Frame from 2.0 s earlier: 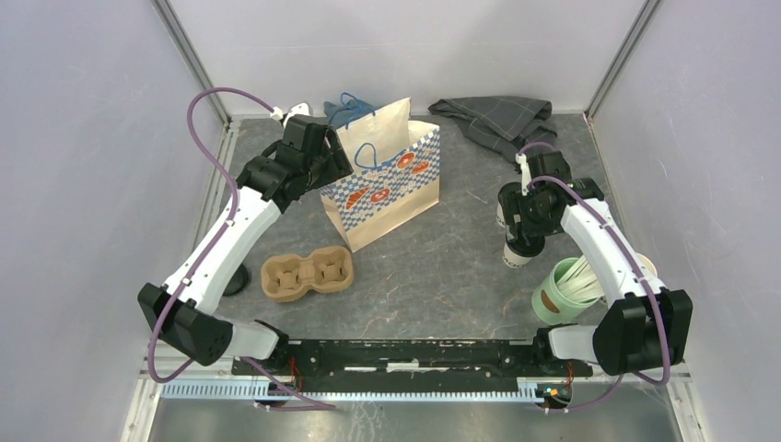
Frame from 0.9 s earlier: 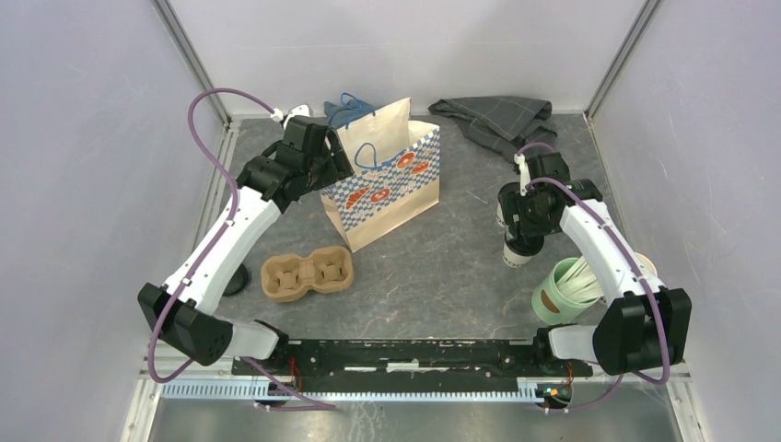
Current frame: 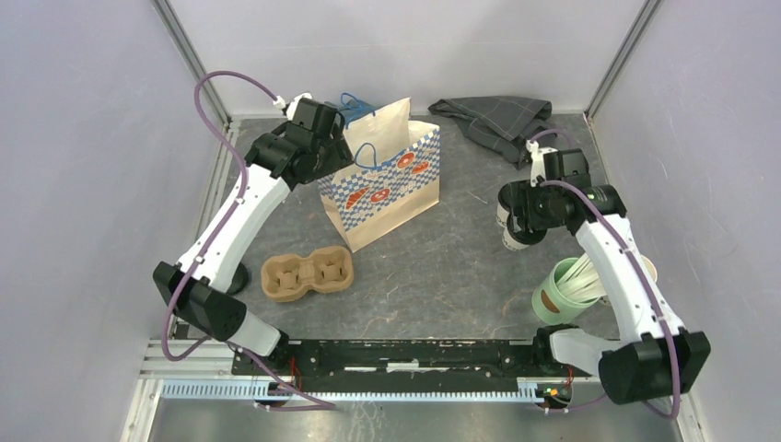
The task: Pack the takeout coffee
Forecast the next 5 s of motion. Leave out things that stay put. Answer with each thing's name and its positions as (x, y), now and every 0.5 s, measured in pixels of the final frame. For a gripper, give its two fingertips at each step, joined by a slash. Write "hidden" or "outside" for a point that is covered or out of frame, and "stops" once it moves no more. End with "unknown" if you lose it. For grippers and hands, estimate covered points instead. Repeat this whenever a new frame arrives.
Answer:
checkered paper bag: (382, 177) (384, 173) (392, 160) (393, 174) (397, 192) (397, 200) stops
white coffee cup with black lid: (521, 232) (505, 192) (481, 160) (415, 150) hidden hidden hidden hidden hidden hidden hidden
robot's left gripper: (321, 170)/(346, 159) (325, 163)/(338, 159) (346, 133)/(346, 133) (345, 162)/(345, 162) (342, 181)/(342, 181) (341, 196)/(341, 196) (336, 202)/(336, 202) (334, 213)/(334, 213) stops
robot's right gripper: (514, 223)/(544, 219) (508, 196)/(537, 188) (499, 156)/(527, 144) (424, 164)/(442, 139) (400, 221)/(412, 188) (397, 222)/(401, 190) (387, 233)/(387, 203) (391, 219)/(391, 190) (405, 213)/(406, 185) (408, 218)/(408, 190) (414, 222)/(415, 194)

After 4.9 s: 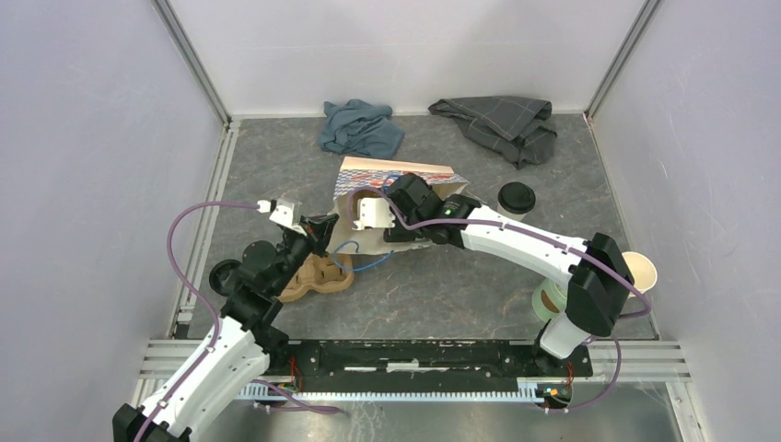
checkered paper bag: (397, 205) (397, 205) (394, 203) (389, 191) (383, 183) (376, 174) (374, 177) (373, 184) stops
brown cardboard cup carrier: (395, 203) (395, 201) (393, 203) (387, 201) (383, 201) (379, 201) (378, 203) (378, 205) (378, 207) hidden hidden
robot's left gripper: (337, 214)/(337, 214) (337, 213)/(337, 213) (341, 205)/(341, 205) (337, 181)/(337, 181) (321, 172)/(321, 172) (322, 164)/(322, 164) (325, 160)/(325, 160) (324, 167)/(324, 167) (322, 176)/(322, 176) (319, 173)/(327, 170) (304, 178)/(326, 171)
robot's right gripper: (413, 222)/(414, 194) (411, 216)/(414, 189) (408, 215)/(412, 188) (398, 213)/(405, 187) (386, 210)/(396, 185) (381, 203)/(393, 180) (377, 193)/(389, 173) (383, 201)/(402, 176) (374, 194)/(397, 166) (436, 127)/(479, 107) (504, 174)/(542, 170)

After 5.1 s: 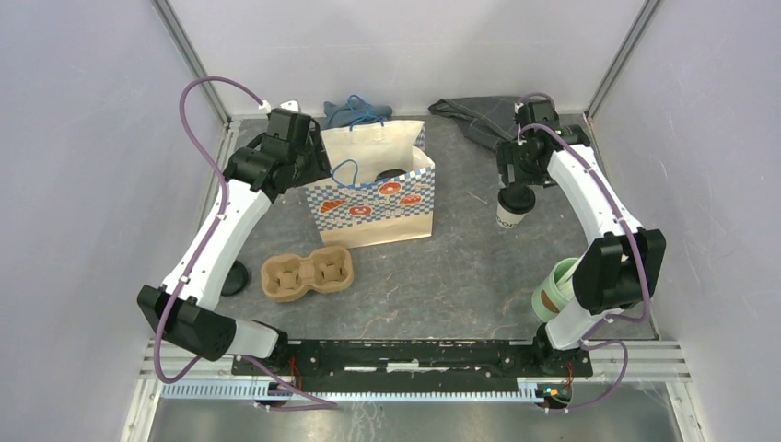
white coffee cup with black lid: (514, 205) (514, 205) (514, 205) (514, 205) (514, 205) (515, 203) (518, 196) (514, 186) (476, 156) (404, 158) hidden
robot's left gripper: (301, 176)/(326, 169) (301, 176)/(328, 168) (304, 177)/(329, 169) (304, 176)/(328, 169) (304, 177)/(328, 169) (303, 177)/(329, 169) (293, 172)/(321, 163) (298, 171)/(321, 164) (315, 158)/(315, 158) (326, 164)/(326, 164) (327, 174)/(327, 174)
robot's right gripper: (507, 188)/(543, 185) (504, 195)/(537, 192) (503, 197)/(534, 194) (504, 196)/(535, 192) (504, 195)/(534, 191) (505, 195)/(534, 192) (510, 187)/(539, 184) (508, 181)/(538, 178) (490, 143)/(519, 131) (411, 171)/(428, 142) (363, 212)/(377, 178)

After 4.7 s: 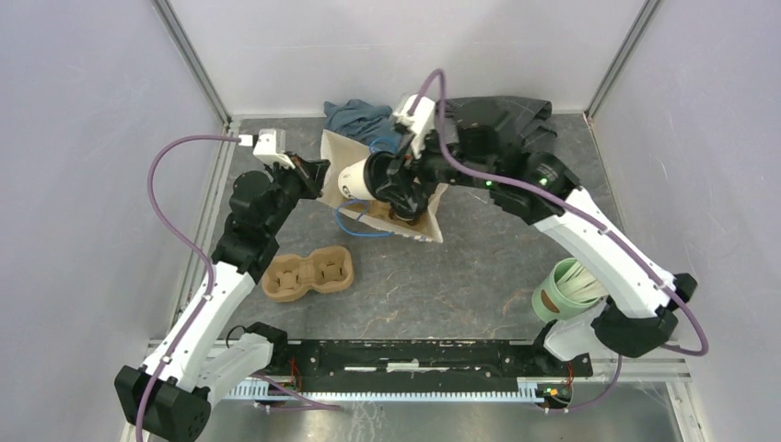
checkered paper bag: (383, 187) (382, 198) (383, 211) (386, 212) (386, 211) (387, 209) (387, 209) (387, 210) (386, 207) (385, 199) (385, 187)
white coffee cup with black lid: (408, 206) hidden hidden hidden (415, 205) (413, 207) (412, 207) (413, 205) (413, 201) (412, 195) (411, 187)
robot's left gripper: (327, 160)/(327, 160) (325, 179)/(325, 179) (324, 193)/(324, 193) (321, 200)/(321, 200) (321, 208)/(321, 208) (322, 210)/(322, 210) (321, 212)/(321, 212) (322, 214)/(322, 214) (324, 215)/(324, 215) (331, 203)/(331, 203) (328, 188)/(328, 188)
robot's right gripper: (378, 188)/(394, 156) (364, 216)/(380, 183) (364, 225)/(377, 195) (358, 222)/(371, 194) (361, 216)/(375, 189) (362, 224)/(373, 197) (364, 223)/(375, 197) (366, 218)/(378, 193) (361, 218)/(374, 192) (365, 213)/(378, 188) (358, 207)/(370, 182)

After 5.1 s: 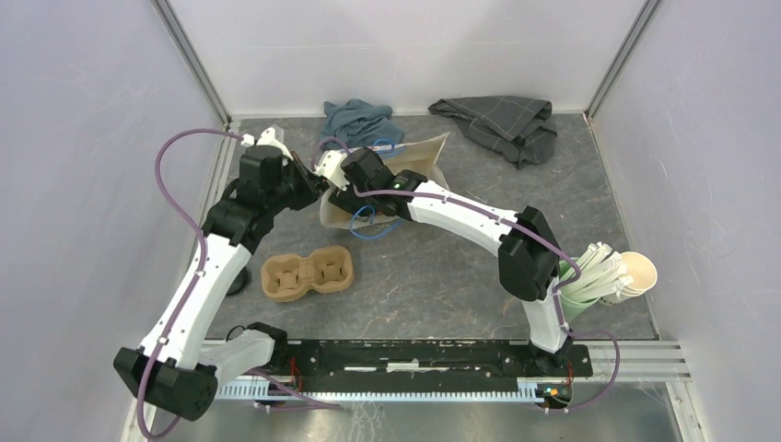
white coffee cup with black lid: (411, 184) (414, 176) (414, 173) (414, 177) (415, 203) (415, 201) hidden hidden hidden hidden hidden
brown cardboard cup carrier: (387, 198) (387, 194) (386, 194) (387, 197) (393, 212) hidden hidden hidden hidden hidden hidden
robot's left gripper: (328, 184)/(328, 184) (324, 175)/(324, 175) (324, 175)/(324, 175) (326, 174)/(326, 174) (328, 174)/(328, 174) (331, 175)/(331, 175) (334, 173)/(334, 173) (332, 167)/(333, 167) (315, 172)/(334, 160) (289, 157)/(318, 143) (306, 156)/(333, 147)
robot's right gripper: (357, 206)/(370, 181) (352, 200)/(364, 176) (352, 206)/(367, 177) (357, 211)/(375, 182) (367, 227)/(379, 203) (378, 211)/(394, 189) (376, 179)/(401, 156) (391, 144)/(424, 120) (431, 146)/(469, 122) (521, 211)/(559, 201) (543, 237)/(568, 241)

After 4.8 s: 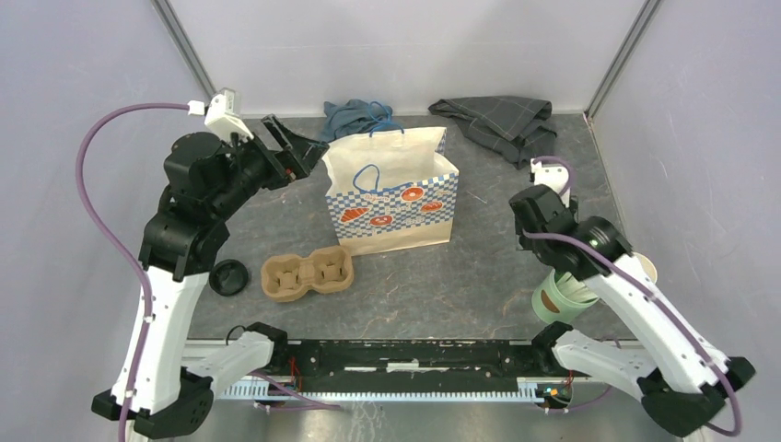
white wrapped straw: (582, 274) (582, 274) (582, 274) (582, 274) (582, 274) hidden hidden hidden (577, 265) (577, 258) (555, 192)
robot's left gripper: (298, 154)/(326, 143) (310, 162)/(338, 158) (312, 162)/(341, 161) (312, 163)/(342, 162) (313, 163)/(342, 162) (311, 162)/(341, 161) (311, 163)/(340, 161) (311, 163)/(340, 161) (308, 163)/(337, 161) (310, 173)/(336, 166) (314, 168)/(340, 159)
robot's right gripper: (528, 233)/(557, 232) (568, 247)/(581, 252) (576, 248)/(589, 254) (574, 251)/(585, 256) (574, 250)/(589, 256) (576, 251)/(588, 257) (576, 249)/(587, 253) (579, 249)/(579, 249) (576, 238)/(576, 238) (587, 230)/(587, 230) (594, 191)/(594, 191)

